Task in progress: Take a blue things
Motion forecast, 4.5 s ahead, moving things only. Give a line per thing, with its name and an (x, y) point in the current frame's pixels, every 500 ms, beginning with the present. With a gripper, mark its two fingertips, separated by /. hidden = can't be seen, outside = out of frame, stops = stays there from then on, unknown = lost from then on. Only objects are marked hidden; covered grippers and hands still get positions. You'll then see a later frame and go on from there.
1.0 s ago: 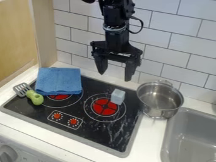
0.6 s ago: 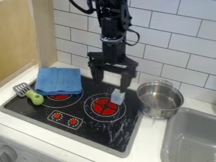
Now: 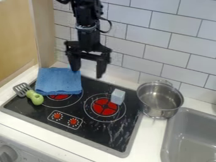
blue folded cloth: (59, 81) (59, 81) (59, 81) (60, 81) (62, 79) (63, 85) (77, 93) (96, 101) (104, 106) (104, 106)
light blue cube: (118, 97) (118, 97) (118, 97) (118, 97) (118, 97) (118, 97) (119, 97) (124, 97) (133, 99) (133, 99)
black robot gripper: (75, 72)/(99, 78) (63, 67)/(85, 72) (50, 72)/(72, 77) (46, 78)/(67, 82) (50, 78)/(71, 81) (50, 84)/(72, 87) (63, 91)/(86, 95) (82, 98)/(105, 104) (93, 104)/(118, 111) (99, 105)/(125, 113)

